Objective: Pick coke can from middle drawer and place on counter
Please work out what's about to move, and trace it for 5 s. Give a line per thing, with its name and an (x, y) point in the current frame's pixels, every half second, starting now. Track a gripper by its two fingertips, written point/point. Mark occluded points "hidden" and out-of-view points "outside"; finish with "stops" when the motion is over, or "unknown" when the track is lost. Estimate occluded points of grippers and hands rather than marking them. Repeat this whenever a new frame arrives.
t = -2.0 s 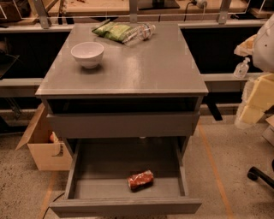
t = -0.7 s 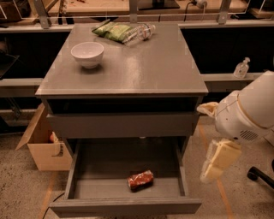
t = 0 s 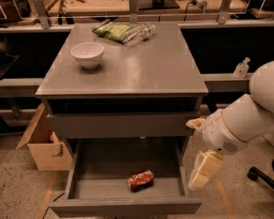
robot gripper with yellow fingers: (187, 124)/(192, 188) (183, 131)/(187, 191) (180, 140)/(181, 195) (175, 146)/(175, 196) (173, 149)/(171, 196) (164, 147)/(164, 193) (154, 145)/(156, 189) (148, 144)/(149, 186) (143, 145)/(143, 185) (139, 147)/(139, 186) (137, 150)/(136, 188)

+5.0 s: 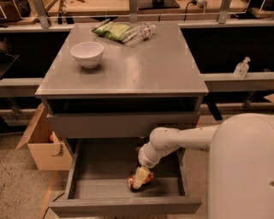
red coke can: (140, 180) (140, 180) (140, 180) (140, 179) (140, 177) (140, 174) (141, 170) (148, 167) (155, 161) (165, 154) (171, 147)
robot gripper with yellow fingers: (137, 150)/(136, 188) (139, 153)/(138, 190) (140, 158)/(140, 190) (141, 162)/(140, 188) (140, 165)/(139, 183) (140, 166)/(139, 180) (142, 162)/(142, 177) (148, 158)/(149, 174) (155, 151)/(156, 169) (164, 144)/(166, 162) (170, 137)/(173, 156)

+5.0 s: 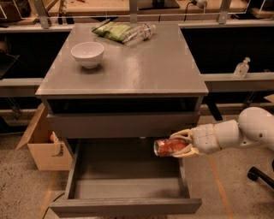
red coke can: (171, 147) (179, 137) (185, 127) (186, 115) (185, 108) (186, 104) (186, 104) (192, 104) (201, 99) (201, 87) (194, 78)
robot gripper with yellow fingers: (170, 137)/(173, 156) (178, 126)/(181, 145) (182, 116)/(187, 136) (182, 105)/(187, 124) (183, 97)/(189, 117) (183, 93)/(190, 113) (184, 92)/(191, 112) (189, 92)/(196, 114) (197, 86)/(204, 111) (197, 75)/(205, 98) (192, 65)/(199, 86)

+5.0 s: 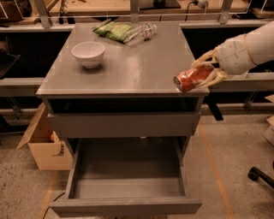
red coke can: (194, 78) (184, 74) (177, 68) (174, 65) (173, 65) (171, 66) stops
robot gripper with yellow fingers: (192, 65)/(199, 86) (182, 63)/(188, 82) (175, 59)/(181, 76) (171, 55)/(177, 72) (170, 55)/(176, 74) (169, 54)/(174, 76) (166, 40)/(176, 80) (166, 41)/(177, 80) (165, 46)/(177, 80) (166, 45)/(176, 80) (166, 39)/(178, 81)

